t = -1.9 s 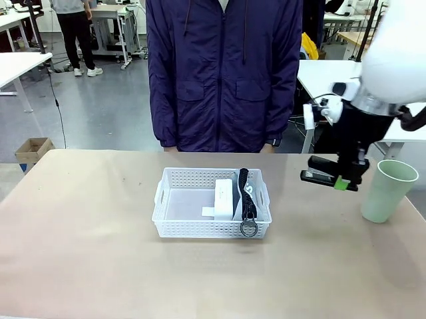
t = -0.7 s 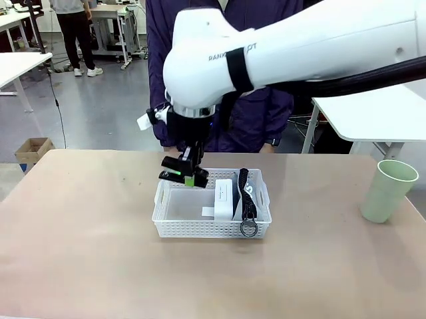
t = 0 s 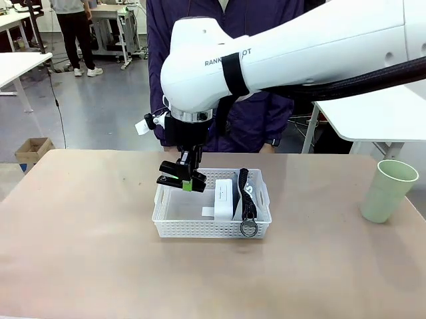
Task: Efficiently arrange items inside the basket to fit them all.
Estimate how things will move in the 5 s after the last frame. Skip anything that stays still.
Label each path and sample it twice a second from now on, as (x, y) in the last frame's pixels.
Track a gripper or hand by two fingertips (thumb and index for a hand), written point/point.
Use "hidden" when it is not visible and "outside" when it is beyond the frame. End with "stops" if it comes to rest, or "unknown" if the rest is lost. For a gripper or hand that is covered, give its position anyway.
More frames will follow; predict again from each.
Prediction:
black stapler: (182, 177) (189, 202) (190, 211) stops
human hand on the left: (181, 163)/(175, 174) (182, 163)/(176, 174) (182, 163)/(176, 174) (182, 163)/(176, 174) (183, 162)/(177, 172) (183, 159)/(178, 169) (183, 157)/(178, 166) (184, 154)/(179, 163) (184, 152)/(179, 160) (187, 145)/(185, 154) (184, 168)/(176, 184)
human hand with wristwatch on the right: (256, 163)/(260, 173) (256, 163)/(260, 173) (256, 163)/(260, 174) (256, 163)/(260, 174) (255, 161)/(259, 172) (254, 158)/(257, 169) (253, 155)/(255, 166) (252, 152)/(253, 163) (251, 149)/(251, 160) (241, 140)/(241, 150) (199, 165)/(200, 184)
robot's right gripper: (193, 183)/(188, 190) (194, 196)/(188, 204) (196, 204)/(189, 212) (197, 202)/(188, 212) (200, 194)/(184, 211) (202, 187)/(184, 201) (214, 181)/(194, 188) (214, 181)/(194, 188) (218, 181)/(196, 183) (268, 150)/(250, 143) (363, 139)/(364, 113)

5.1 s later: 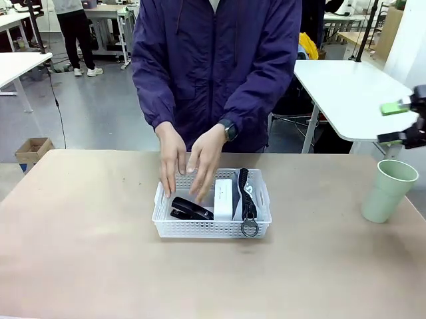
black stapler: (191, 210) (196, 207) (209, 203) stops
human hand on the left: (182, 174)/(173, 192) (189, 181)/(189, 209) (183, 169)/(198, 191) (192, 159)/(191, 172) (178, 163)/(173, 174) (163, 165)/(158, 176) (158, 166)/(153, 177) (163, 166)/(158, 176) (171, 165)/(165, 175) (179, 164)/(173, 174) (180, 163)/(174, 174)
human hand with wristwatch on the right: (189, 171)/(190, 193) (187, 175)/(188, 203) (184, 165)/(196, 196) (203, 141)/(200, 168) (231, 156)/(233, 171) (241, 160)/(245, 171) (243, 161)/(247, 172) (247, 162)/(251, 173) (252, 161)/(256, 172) (257, 161)/(261, 172) (258, 161)/(262, 172)
robot's right gripper: (376, 140)/(380, 111) (392, 142)/(402, 112) (388, 139)/(398, 108) (390, 139)/(399, 108) outside outside outside outside outside outside/(424, 234) (403, 214)/(396, 230)

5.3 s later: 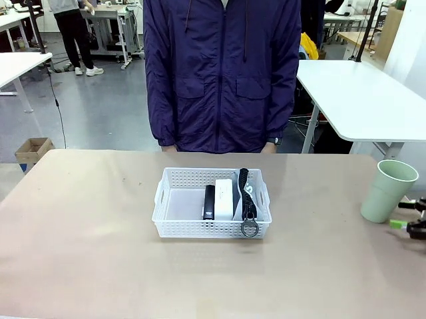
light green plastic cup: (388, 191) (388, 191) (388, 191) (388, 191) (387, 191) (390, 181) (394, 169) (371, 152) (350, 147) (328, 142) (266, 150)
human hand on the left: (180, 163)/(174, 174) (184, 163)/(178, 174) (186, 163)/(180, 174) (188, 163)/(182, 173) (190, 162)/(184, 173) (189, 161)/(183, 172) stops
robot's right gripper: (397, 204)/(389, 221) (394, 190)/(386, 208) (386, 192)/(378, 208) (381, 190)/(372, 204) (376, 189)/(371, 197) (379, 188)/(373, 199) (377, 170)/(376, 172) (359, 152)/(364, 162) (362, 153)/(366, 162) (321, 145)/(323, 157) (224, 151)/(206, 152)

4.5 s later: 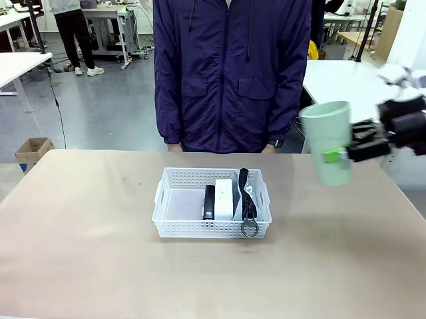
light green plastic cup: (328, 142) (266, 150) (203, 159) (188, 168) (184, 178) (180, 187) (181, 199) (182, 202) (180, 203) (183, 201) (187, 201)
robot's right gripper: (321, 145)/(323, 157) (224, 151)/(206, 152) (203, 171)/(179, 168) (204, 171)/(178, 167) (202, 184)/(175, 176) (194, 192)/(166, 184) (193, 207)/(166, 202) (197, 207)/(168, 201) (197, 203)/(166, 196) (199, 195)/(168, 186) (225, 160)/(199, 139)

